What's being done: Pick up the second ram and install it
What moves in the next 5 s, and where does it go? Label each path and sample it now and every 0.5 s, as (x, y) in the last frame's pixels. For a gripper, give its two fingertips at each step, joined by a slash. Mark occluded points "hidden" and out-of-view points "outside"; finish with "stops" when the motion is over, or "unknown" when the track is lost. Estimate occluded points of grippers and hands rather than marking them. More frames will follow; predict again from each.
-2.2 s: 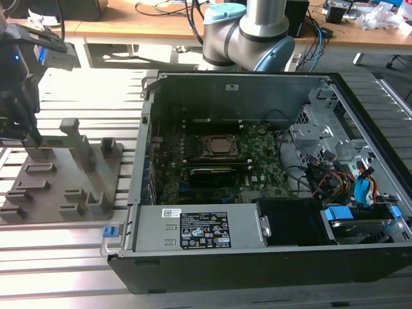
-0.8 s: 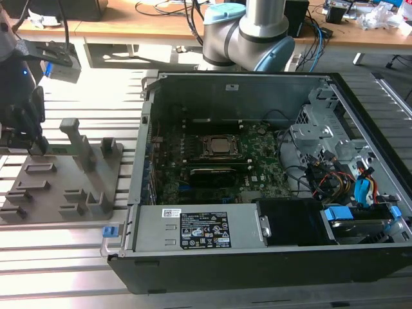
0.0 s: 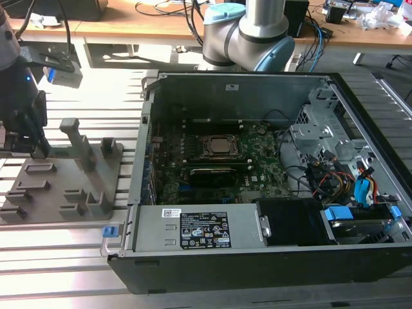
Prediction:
green RAM stick: (40, 153) (41, 155) (43, 157) (44, 159) (41, 156) (36, 149) (33, 143) (33, 138) (32, 134) (31, 129) (36, 126)
gripper: (29, 161)/(28, 163) (30, 163)/(29, 165) (32, 165)/(31, 167) (34, 168)/(33, 170) (36, 166)/(35, 168) (30, 163)/(29, 165) (19, 150)/(18, 152) (9, 137)/(8, 139) (7, 134)/(6, 136) (11, 134)/(10, 136) (23, 135)/(21, 137)

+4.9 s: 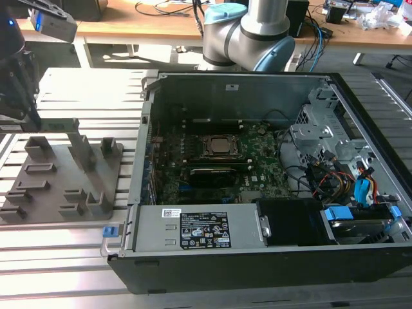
green RAM stick: (31, 126) (55, 128) (85, 128) (113, 128) (144, 126) (169, 126) (189, 123) (209, 119) (225, 117) (232, 117) (236, 117)
gripper: (19, 135)/(18, 137) (45, 137)/(44, 139) (74, 138)/(73, 140) (97, 136)/(97, 138) (130, 135)/(130, 137) (160, 134)/(160, 136) (183, 133)/(183, 135) (198, 128)/(198, 130) (211, 125)/(211, 126) (230, 125)/(230, 127) (230, 125)/(231, 127)

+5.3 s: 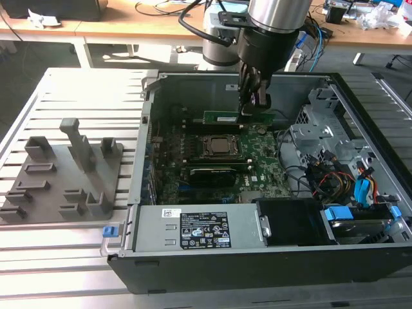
green RAM stick: (239, 118) (237, 123) (235, 129) (234, 134) (229, 141) (224, 148) (221, 152) (220, 154) (219, 155) stops
gripper: (230, 125)/(231, 127) (231, 125)/(231, 127) (229, 131)/(229, 132) (227, 141)/(227, 143) (216, 146)/(216, 148) (214, 152)/(214, 154) (213, 158)/(213, 159) (213, 161)/(213, 162) stops

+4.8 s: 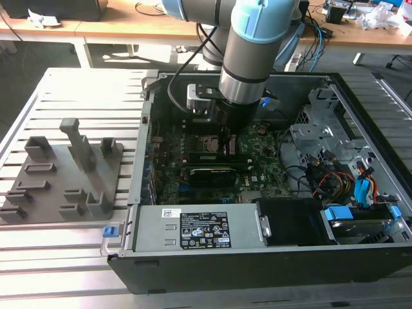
gripper: (211, 163)/(212, 164) (211, 163)/(212, 164) (211, 163)/(212, 164) (211, 163)/(211, 165) (211, 164)/(211, 166) (211, 166)/(211, 167) (211, 164)/(211, 169) (212, 150)/(213, 152) (212, 149)/(212, 149) (216, 149)/(216, 149) (216, 149)/(216, 149)

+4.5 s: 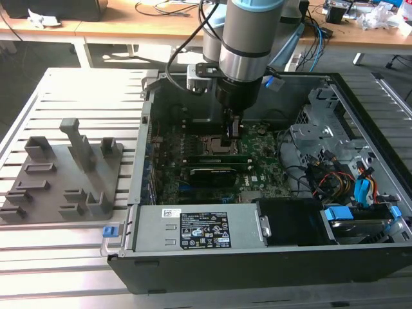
gripper: (216, 149)/(216, 149) (216, 149)/(216, 149) (221, 150)/(221, 150) (235, 154)/(235, 154) (235, 158)/(235, 158) (235, 159)/(235, 159) (229, 155)/(229, 156) (217, 156)/(217, 156) (205, 156)/(205, 156) (196, 157)/(196, 157) (192, 159)/(192, 160)

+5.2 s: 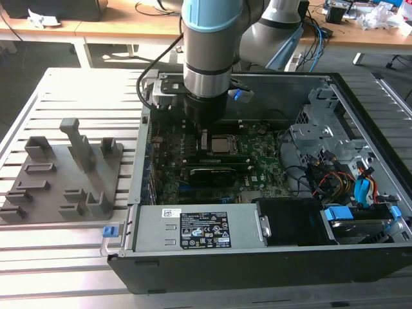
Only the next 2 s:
gripper: (192, 160)/(192, 160) (191, 161)/(191, 161) (196, 158)/(196, 159) (214, 152)/(214, 152) (215, 144)/(215, 144)

